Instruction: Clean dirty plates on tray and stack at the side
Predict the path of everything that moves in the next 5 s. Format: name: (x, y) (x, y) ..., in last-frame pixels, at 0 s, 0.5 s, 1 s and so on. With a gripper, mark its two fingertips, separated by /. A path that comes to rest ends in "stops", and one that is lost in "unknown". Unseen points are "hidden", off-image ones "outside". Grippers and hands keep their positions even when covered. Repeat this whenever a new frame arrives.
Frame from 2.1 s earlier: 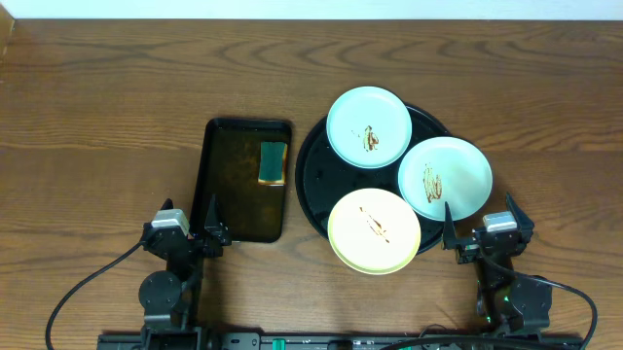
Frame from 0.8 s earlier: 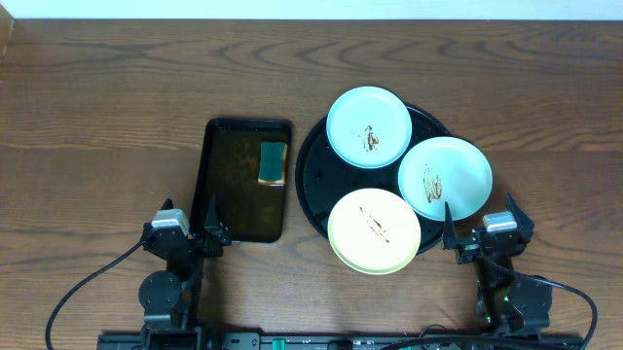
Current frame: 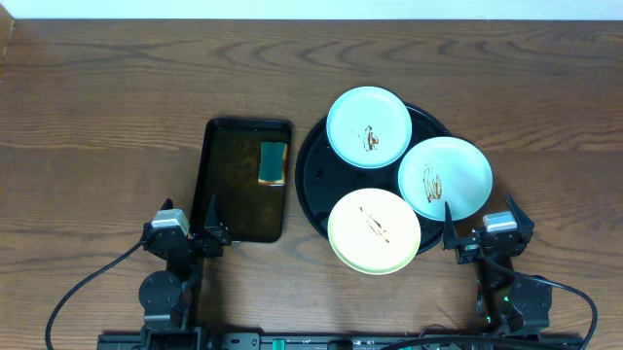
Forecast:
robot's left gripper: (171, 202)/(214, 197) (171, 202)/(214, 197) (171, 202)/(214, 197) (171, 202)/(214, 197) (176, 208)/(217, 203) (185, 197)/(226, 193) (188, 192)/(230, 186) (192, 157)/(234, 153) (232, 140)/(271, 141) (245, 150)/(279, 151) (248, 156)/(278, 158)
robot's right gripper: (447, 203)/(502, 195) (447, 203)/(502, 195) (447, 203)/(502, 195) (447, 203)/(502, 195) (448, 203)/(502, 197) (449, 204)/(502, 201) (436, 207)/(485, 206) (418, 206)/(462, 204) stops

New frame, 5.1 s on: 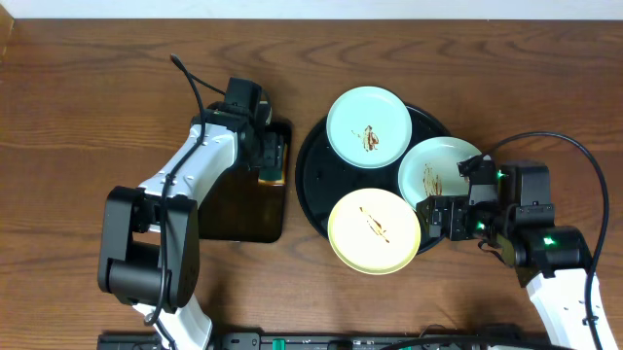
robot's left gripper: (248, 156)/(278, 158) (255, 156)/(285, 159) (254, 159)/(283, 161) (257, 162)/(280, 164) (263, 167)/(280, 168) (257, 165)/(279, 168) (257, 165)/(279, 168) (256, 158)/(278, 161) (257, 159)/(280, 162) stops

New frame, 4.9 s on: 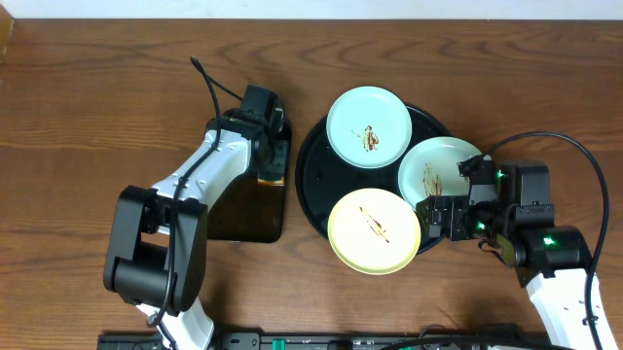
green and yellow sponge: (273, 163) (274, 163) (267, 169) (257, 174) (250, 177) (252, 182) (253, 187) (255, 189) (257, 186) (260, 181) (261, 178)
robot's left gripper: (261, 161)/(281, 164) (267, 163)/(275, 164) (266, 168)/(267, 168) (254, 173)/(256, 173) (246, 178)/(248, 178) (242, 191)/(256, 190) (250, 191)/(258, 191) (252, 196)/(254, 196) (254, 187)/(256, 187) (256, 181)/(258, 181) (256, 180)/(258, 180)
robot's right gripper: (418, 206)/(461, 204) (418, 206)/(461, 204) (418, 206)/(461, 204) (422, 206)/(466, 204) (422, 206)/(466, 204) (422, 206)/(466, 204) (422, 206)/(466, 204) (423, 206)/(465, 204) (426, 212)/(450, 212) (415, 228)/(430, 229) (411, 233)/(419, 234)

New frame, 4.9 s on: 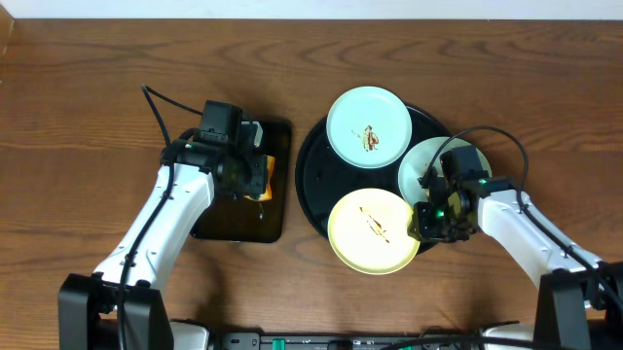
green and yellow sponge: (261, 178) (261, 178) (258, 155) (243, 130) (243, 150) (255, 180) (287, 181) (357, 200) (392, 219) (391, 224) (391, 227)
robot's left gripper: (256, 180)/(258, 180) (256, 180)/(258, 180) (254, 156)/(255, 156) (236, 133)/(238, 133) (239, 160)/(240, 160) (248, 187)/(249, 187) (286, 172)/(287, 172) (364, 196)/(366, 197) (389, 222)/(390, 223) (388, 225)/(390, 225) (395, 235)/(397, 235)

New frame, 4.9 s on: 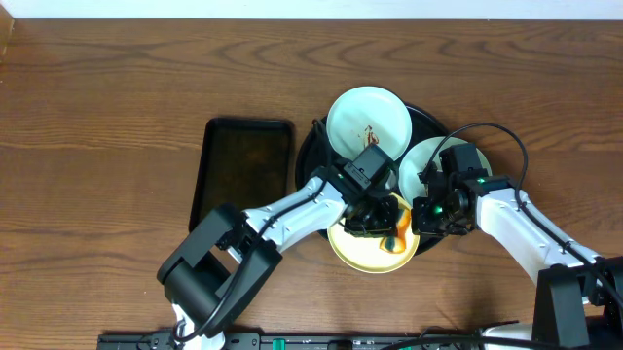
green and yellow sponge: (395, 231) (373, 211) (344, 194) (311, 179) (264, 169) (243, 165) stops
yellow plate: (374, 230) (372, 228) (372, 228) (373, 230) (370, 229) (378, 212) (389, 187) (373, 159) (382, 145) (430, 137) (491, 145)
robot's left gripper: (394, 233)/(395, 233) (376, 216)/(377, 215) (349, 203)/(350, 203) (320, 179)/(322, 179) (243, 166)/(245, 165) stops
robot's right gripper: (414, 226)/(414, 226) (414, 228)/(414, 228) (413, 227)/(413, 227) (410, 228)/(418, 229) (408, 227)/(408, 227) (417, 197)/(417, 197) (433, 173)/(433, 173) (402, 152)/(402, 152) (405, 143)/(405, 143) (449, 141)/(449, 141) (554, 162)/(554, 162)

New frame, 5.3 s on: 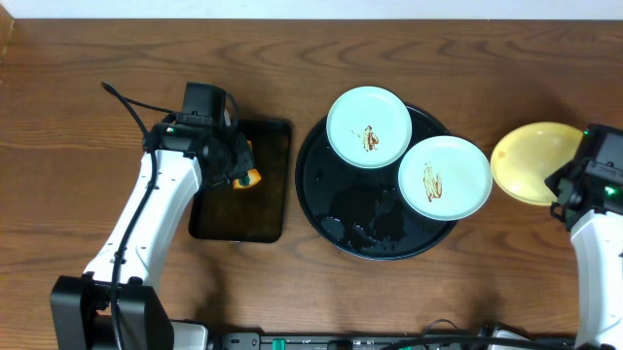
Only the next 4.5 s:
green and yellow sponge: (243, 165) (243, 165) (243, 166) (243, 167) (243, 167) (251, 169) (274, 173) (346, 193) (386, 214) (378, 214)
yellow plate: (540, 163) (548, 176) (531, 180) stops
light blue plate: (445, 178) (445, 178) (445, 178) (445, 178) (440, 178) (417, 192) (393, 207) (382, 209) stops
robot's left gripper: (239, 167)/(241, 166) (239, 167)/(241, 167) (239, 168)/(241, 168) (239, 170)/(240, 169) (239, 170)/(240, 169) (239, 170)/(241, 169) (268, 176)/(270, 176) (345, 193)/(347, 193) (389, 217)/(391, 217) (379, 222)/(381, 222)
robot's right gripper: (587, 192)/(587, 192) (587, 204)/(587, 204) (538, 171)/(557, 189) (479, 173)/(497, 181) (482, 192)/(482, 192) (474, 194)/(474, 194) (434, 206)/(434, 206) (424, 212)/(424, 212) stops

